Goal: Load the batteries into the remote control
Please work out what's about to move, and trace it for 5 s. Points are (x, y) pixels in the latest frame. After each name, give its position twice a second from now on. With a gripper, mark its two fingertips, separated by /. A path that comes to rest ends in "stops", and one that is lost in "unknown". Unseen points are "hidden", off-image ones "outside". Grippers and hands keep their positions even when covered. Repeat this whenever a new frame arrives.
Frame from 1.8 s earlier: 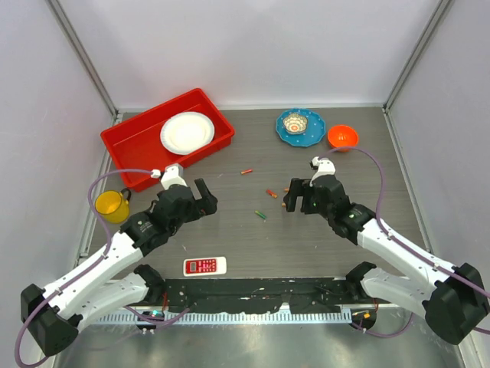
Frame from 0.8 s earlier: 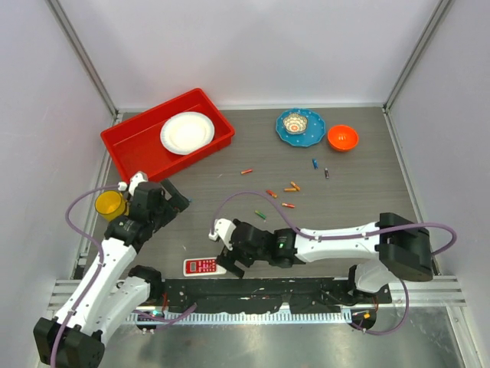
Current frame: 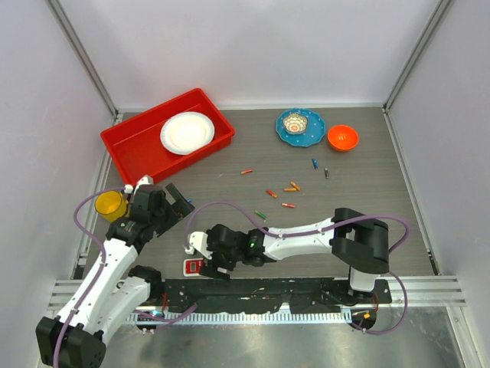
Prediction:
white remote control with red face: (204, 266) (204, 266) (212, 259) (225, 232) (236, 217) (240, 219) stops
robot's left gripper: (172, 223)/(192, 207) (172, 223)/(192, 208) (172, 223)/(192, 207) (165, 201)/(183, 185) (177, 212)/(194, 200) (183, 214)/(201, 203) (196, 214)/(218, 205) (224, 215)/(248, 206) (230, 216)/(253, 206) (228, 217)/(246, 208) (230, 215)/(245, 210)
robot's right gripper: (214, 276)/(218, 250) (216, 276)/(219, 254) (221, 273)/(224, 256) (227, 238)/(240, 227) (236, 223)/(252, 222) (238, 231)/(254, 229) (251, 217)/(276, 216) (279, 209)/(304, 209) (284, 211)/(309, 211) stops

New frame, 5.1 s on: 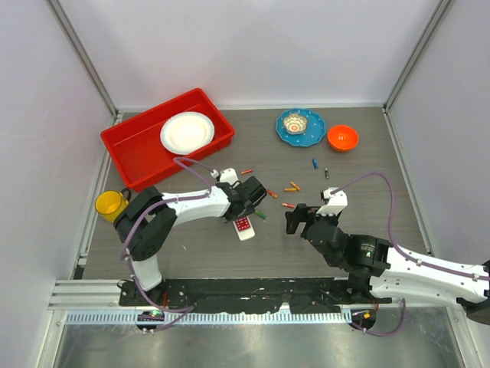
white remote control with red face: (240, 219) (241, 223) (232, 196) (236, 194) (238, 195) (238, 194) (240, 193) (242, 195) (255, 200) (264, 201) (263, 200)
white battery cover: hidden hidden (238, 205) (240, 211) (240, 214) (241, 213) (242, 212) (243, 214) hidden hidden hidden
robot's left gripper: (230, 216)/(245, 210) (234, 217)/(246, 213) (227, 182)/(233, 178) (235, 185)/(236, 182) (237, 184)/(236, 183) (238, 184)/(237, 182) (240, 181)/(238, 180) (242, 182)/(239, 178) (230, 165)/(232, 163) (234, 182)/(250, 181) (248, 196)/(263, 196)
robot's right gripper: (287, 213)/(313, 213) (288, 214)/(313, 213) (269, 199)/(292, 197) (243, 209)/(256, 205) (241, 211)/(251, 207) (235, 208)/(241, 206) (234, 209)/(236, 207) (236, 212)/(236, 211) (249, 207)/(260, 200) (266, 220)/(280, 209) (262, 219)/(276, 208)

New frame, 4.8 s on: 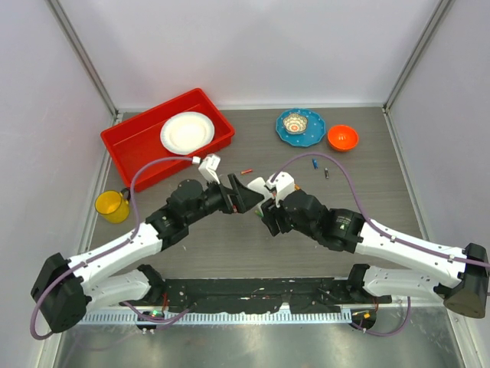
white remote control with red face: (264, 199) (262, 201) (262, 201) (262, 201) (247, 197) (239, 195) (234, 192) stops
robot's left gripper: (246, 194)/(262, 195) (253, 193)/(266, 192) (261, 192)/(268, 191) (264, 191)/(266, 191) (249, 184)/(251, 184) (233, 182)/(236, 182) (232, 178)/(235, 178) stops
robot's right gripper: (264, 219)/(278, 208) (259, 221)/(273, 210) (259, 220)/(273, 210) (259, 221)/(273, 210) (259, 210)/(281, 199) (259, 204)/(272, 208) (245, 203)/(254, 207) (246, 201)/(252, 204) stops

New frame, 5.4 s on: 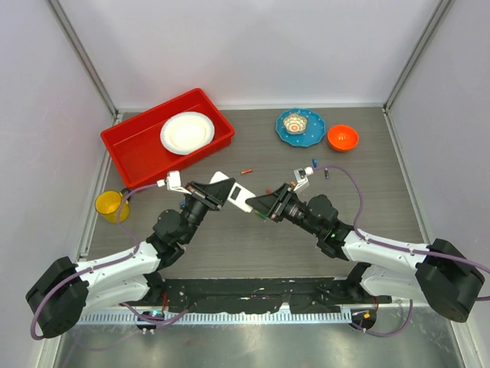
white remote control with red face: (233, 192) (233, 192) (233, 192) (233, 192) (232, 193) (229, 192) (222, 192) (224, 199) (226, 206) stops
white battery cover: (247, 204) (247, 204) (247, 205) (249, 205) (251, 206) (259, 202) (278, 194) (298, 198) (306, 204) (308, 208) (308, 210)
robot's left gripper: (230, 178)/(232, 177) (231, 179)/(232, 178) (230, 179)/(232, 178) (230, 178)/(232, 178) (229, 179)/(231, 178) (229, 180)/(230, 179) (218, 179)/(220, 178) (222, 189)/(223, 188) (223, 193)/(225, 192) stops
robot's right gripper: (247, 200)/(250, 202) (245, 199)/(250, 202) (248, 200)/(251, 202) (250, 200)/(253, 202) (253, 201)/(253, 201) (255, 201)/(255, 201) (279, 191)/(279, 191) (306, 196)/(307, 196) (310, 200)/(311, 201) (311, 204)/(312, 205) (311, 206)/(317, 214)

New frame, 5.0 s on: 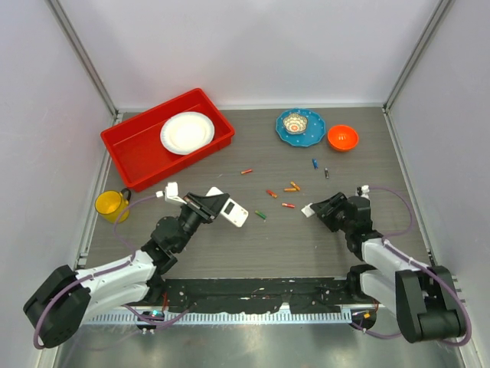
white remote control with red face: (227, 207) (223, 208) (213, 213) (218, 223) (220, 228) (220, 228) (220, 228) (218, 227) (212, 218) (209, 215) (208, 216)
robot's left gripper: (225, 194)/(226, 193) (224, 196)/(225, 196) (213, 200)/(215, 199) (223, 212)/(224, 211) (224, 215)/(225, 215) (223, 216)/(224, 215) (223, 216)/(224, 216) (222, 217)/(223, 216) (213, 205)/(214, 204) (208, 203)/(209, 202) (207, 204)/(209, 203)
robot's right gripper: (312, 206)/(319, 214) (322, 188)/(338, 197) (286, 193)/(305, 191) (256, 212)/(271, 203) (256, 215)/(268, 207) (257, 213)/(265, 208) (257, 214)/(262, 211) (263, 212)/(266, 211) (269, 208)/(271, 209) (274, 216)/(276, 218) (269, 209)/(275, 219)

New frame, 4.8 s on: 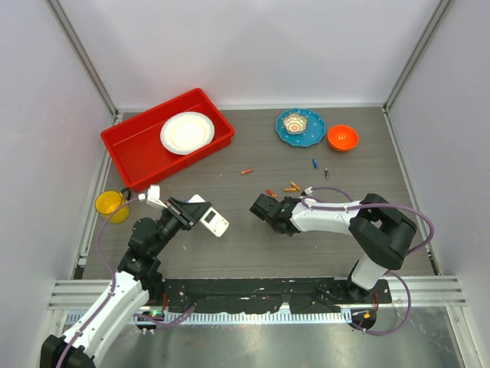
robot's right gripper: (272, 214)/(275, 218) (265, 208)/(276, 217) (252, 213)/(273, 206) (253, 218)/(270, 206) (255, 214)/(270, 204) (255, 214)/(268, 205) (257, 212)/(266, 206) (264, 201)/(276, 205) (262, 205)/(272, 212) stops

